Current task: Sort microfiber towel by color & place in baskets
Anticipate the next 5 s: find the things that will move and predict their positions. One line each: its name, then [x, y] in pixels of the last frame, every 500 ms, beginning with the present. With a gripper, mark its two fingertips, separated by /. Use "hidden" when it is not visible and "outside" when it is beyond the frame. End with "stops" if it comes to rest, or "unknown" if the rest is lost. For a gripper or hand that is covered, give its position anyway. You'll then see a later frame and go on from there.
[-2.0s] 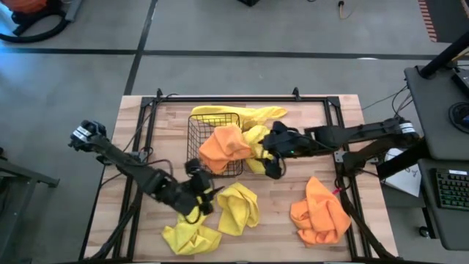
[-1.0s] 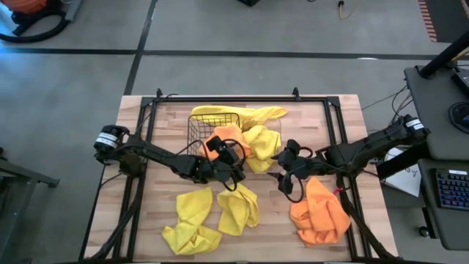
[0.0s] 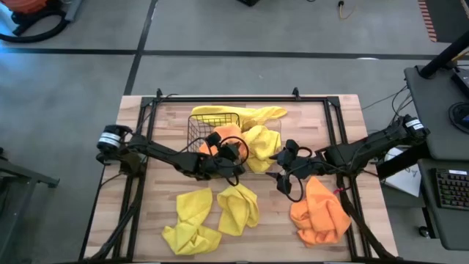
robot's left gripper: [239, 142]/[239, 142] [209, 146]/[209, 147] [200, 151]/[204, 158] [191, 156]/[198, 166] [198, 175]/[203, 187] [193, 203]/[194, 217] [184, 229]/[183, 245] [187, 233]/[188, 247] [193, 222]/[197, 234] [192, 215]/[197, 227] [191, 216]/[195, 225]
robot's right gripper: [266, 173]/[269, 159] [265, 173]/[268, 159] [264, 174]/[268, 161] [270, 185]/[274, 174] [267, 203]/[268, 189] [266, 221]/[267, 207] [266, 227]/[268, 212] [269, 230]/[271, 215] [274, 227]/[276, 212] [281, 219]/[282, 204] [282, 219]/[282, 204]

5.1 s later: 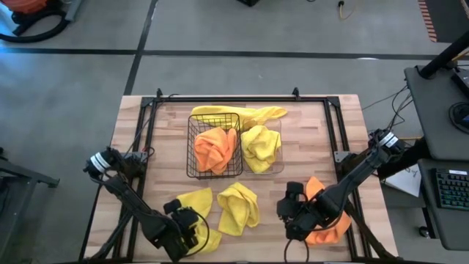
yellow towel: [191, 226] [193, 224] [206, 216] [222, 205] [234, 192] [247, 172] [256, 159] [258, 156] [260, 153] stops
robot's left gripper: [191, 216]/[195, 224] [194, 218]/[194, 218] [206, 214]/[206, 214] [224, 198]/[224, 198] [239, 192]/[239, 192] [242, 173]/[242, 179] [226, 146]/[229, 161] [218, 152]/[221, 164] [218, 155]/[221, 166] stops
robot's right gripper: [281, 219]/[281, 203] [278, 222]/[278, 207] [262, 214]/[264, 198] [244, 203]/[248, 186] [236, 196]/[237, 186] [249, 177]/[249, 176] [273, 116]/[273, 116] [264, 134]/[264, 134] [260, 145]/[260, 145] [265, 147]/[270, 139] [255, 140]/[258, 135]

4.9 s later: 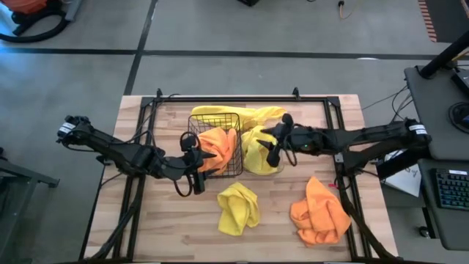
robot's left gripper: [216, 156]/[219, 168] [217, 158]/[220, 170] [220, 177]/[221, 189] [229, 197]/[228, 209] [229, 204]/[230, 217] [235, 210]/[234, 226] [236, 206]/[235, 220] [237, 203]/[237, 217] [235, 203]/[236, 212] [237, 212]/[237, 213] [238, 209]/[238, 209]
robot's right gripper: [257, 139]/[260, 131] [260, 146]/[260, 146] [262, 143]/[262, 143] [265, 144]/[266, 142] [265, 153]/[269, 144] [274, 190]/[275, 179] [281, 225]/[279, 212] [277, 225]/[275, 213] [275, 225]/[272, 213] [268, 214]/[267, 201] [249, 212]/[249, 196]

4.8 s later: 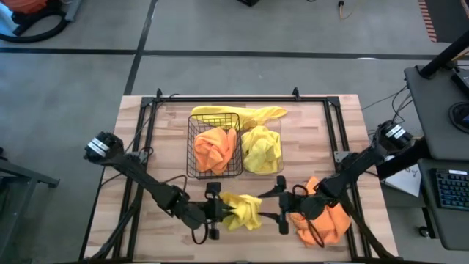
yellow towel: [241, 210] [245, 186] [250, 163] [256, 141] [260, 135] stops
robot's left gripper: [237, 211]/[237, 211] [240, 199]/[240, 199] [237, 189]/[237, 195] [216, 158]/[219, 171] [210, 157]/[213, 168] [206, 160]/[207, 169] [206, 160]/[208, 168] [205, 160]/[207, 168] [204, 155]/[206, 162] stops
robot's right gripper: [258, 212]/[258, 198] [237, 206]/[237, 193] [244, 186]/[244, 185] [259, 129]/[259, 128] [260, 131]/[260, 131] [258, 134]/[261, 128] [262, 132]/[267, 124] [254, 127]/[254, 127] [257, 124]/[257, 124] [270, 145]/[271, 144] [300, 199]/[307, 191]

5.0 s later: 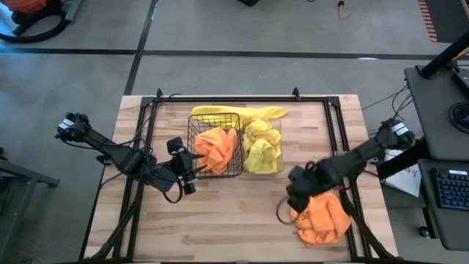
orange towel: [325, 207] [325, 207] [324, 209] [304, 199] [272, 196] [240, 202] [236, 182] [230, 175] [220, 156] [210, 133] [218, 143]
robot's left gripper: [205, 156]/[207, 164] [205, 156]/[207, 164] [205, 156]/[207, 164] [214, 175]/[214, 183] [220, 168]/[220, 183] [232, 171]/[233, 193] [236, 177]/[238, 191] [234, 179]/[234, 180] [222, 154]/[222, 154] [210, 121]/[210, 121] [218, 143]/[218, 143]
robot's right gripper: [300, 199]/[307, 191] [309, 216]/[318, 207] [314, 210]/[314, 210] [301, 183]/[301, 183] [278, 182]/[278, 182] [245, 186]/[245, 186] [232, 158]/[232, 158] [230, 150]/[230, 146] [237, 134]/[241, 123] [242, 134]/[246, 123] [245, 136]/[248, 125]

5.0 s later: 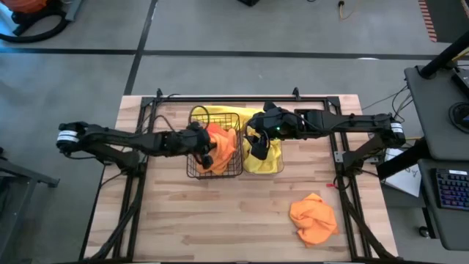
robot's left gripper: [218, 143]/[218, 143] [214, 144]/[216, 149] [204, 145]/[210, 156] [200, 143]/[201, 156] [207, 121]/[207, 135] [216, 99]/[217, 113] [198, 92]/[201, 103] [198, 102]/[200, 112] [198, 103]/[200, 111] [198, 103]/[200, 111] [197, 109]/[199, 115]
robot's right gripper: [245, 136]/[248, 125] [250, 140]/[254, 130] [254, 145]/[258, 135] [256, 147]/[259, 138] [251, 149]/[253, 140] [250, 157]/[251, 147] [253, 160]/[253, 149] stops

